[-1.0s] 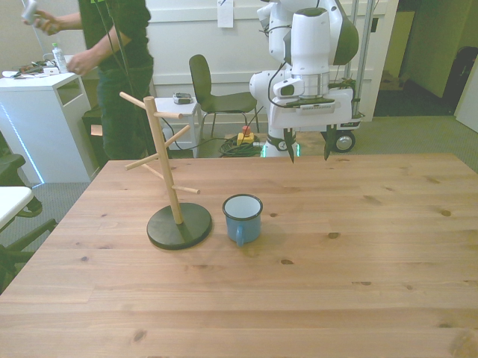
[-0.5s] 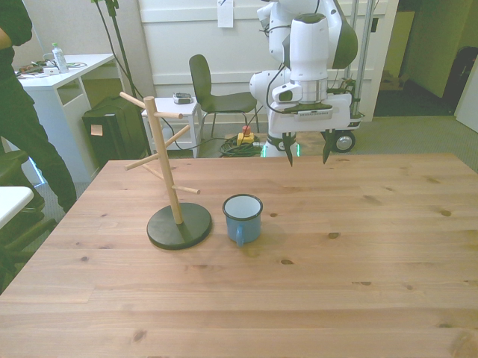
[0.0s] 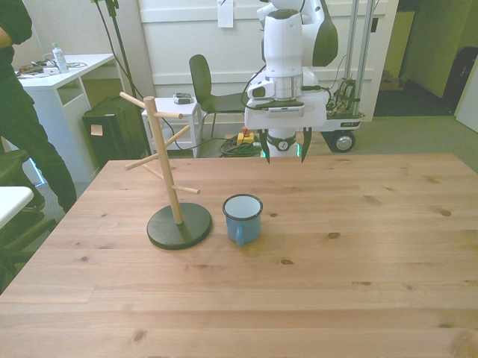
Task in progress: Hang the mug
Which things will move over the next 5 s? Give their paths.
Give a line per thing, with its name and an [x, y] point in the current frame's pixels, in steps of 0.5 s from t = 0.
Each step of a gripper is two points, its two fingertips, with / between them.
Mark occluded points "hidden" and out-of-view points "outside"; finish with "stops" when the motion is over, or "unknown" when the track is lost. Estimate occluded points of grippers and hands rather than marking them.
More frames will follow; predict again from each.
blue enamel mug: [243, 219] [243, 219] [243, 219] [243, 219] [243, 219] [243, 219] [244, 219] [245, 219] [248, 217] [249, 214] [234, 210]
robot gripper: [269, 164]/[302, 163] [250, 162]/[284, 162] [239, 169]/[275, 169] [234, 181]/[272, 182] [240, 195]/[280, 196] [252, 207]/[291, 208] [256, 211]/[286, 212] [259, 214]/[280, 216] [263, 217]/[274, 219] [264, 216]/[267, 218] [249, 213]/[252, 215]

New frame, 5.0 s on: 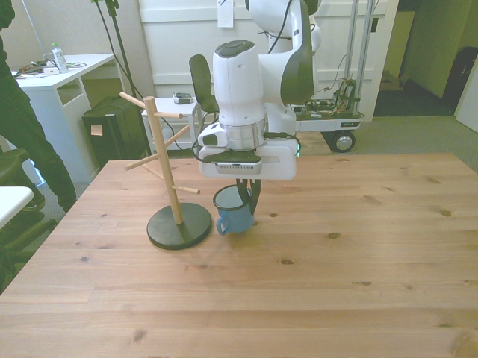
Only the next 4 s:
blue enamel mug: [234, 210] [234, 199] [225, 190] [220, 186] [216, 179] [213, 178] [210, 179] [211, 191] [202, 198]
robot gripper: [249, 213]/[252, 215] [249, 203]/[253, 204] [240, 194]/[243, 195] [236, 189]/[240, 190] [232, 182]/[235, 183] [228, 181]/[232, 183] [225, 181]/[229, 183] [226, 183]/[232, 184] [223, 184]/[238, 184]

